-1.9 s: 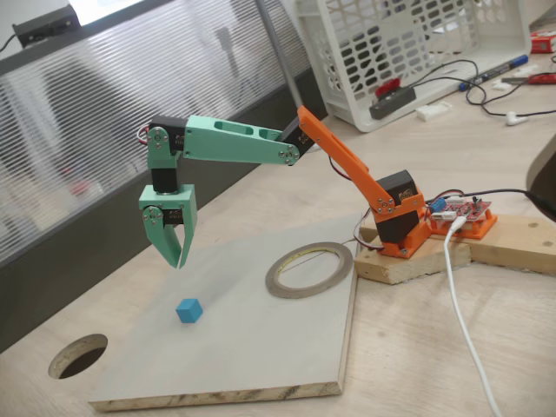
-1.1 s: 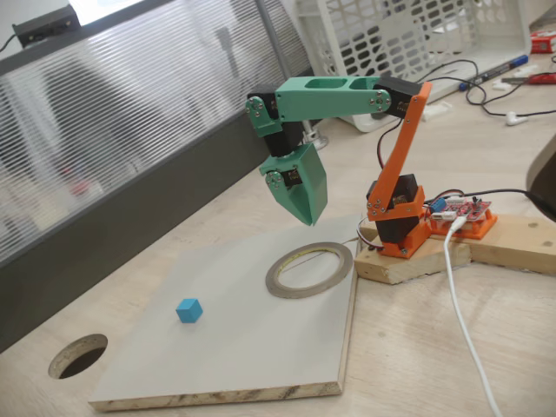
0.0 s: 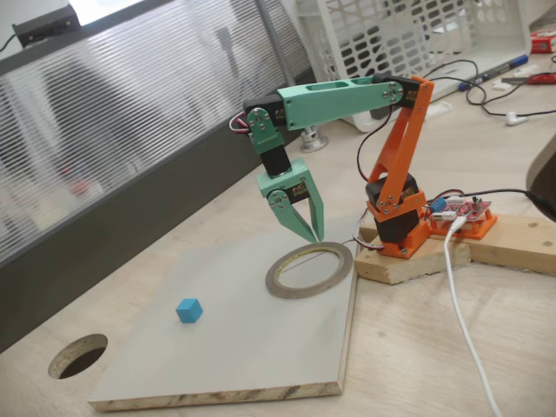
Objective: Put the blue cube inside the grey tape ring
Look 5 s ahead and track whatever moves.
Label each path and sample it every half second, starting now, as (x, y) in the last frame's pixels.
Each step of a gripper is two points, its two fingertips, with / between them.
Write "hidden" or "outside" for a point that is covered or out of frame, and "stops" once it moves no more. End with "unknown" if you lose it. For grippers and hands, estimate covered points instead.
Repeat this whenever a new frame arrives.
blue cube: (189, 310) (189, 310) (189, 310) (189, 310) (189, 310) (189, 310) (189, 310) (189, 310) (190, 310) (196, 309) (205, 287)
gripper: (327, 255)/(327, 253) (268, 274)/(268, 272) (197, 287)/(199, 285) (199, 290)/(201, 288) (200, 291)/(211, 269) (192, 274)/(217, 230) (210, 305)/(231, 255) (211, 306)/(232, 256) (207, 330)/(220, 299) (203, 335)/(207, 325) (195, 325)/(199, 315)

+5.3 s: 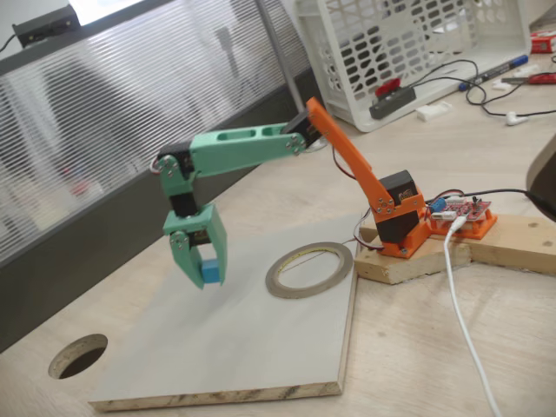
blue cube: (211, 271) (229, 234) (282, 232) (301, 246) (297, 252) (293, 258) (290, 263) stops
gripper: (217, 300)/(221, 291) (232, 260)/(239, 253) (285, 257)/(292, 249) (304, 272)/(308, 264) (304, 272)/(308, 264) (330, 281)/(334, 272) (329, 265)/(341, 238) (314, 239)/(327, 211) (310, 214)/(324, 188) (310, 216)/(311, 214) (302, 203)/(304, 202)

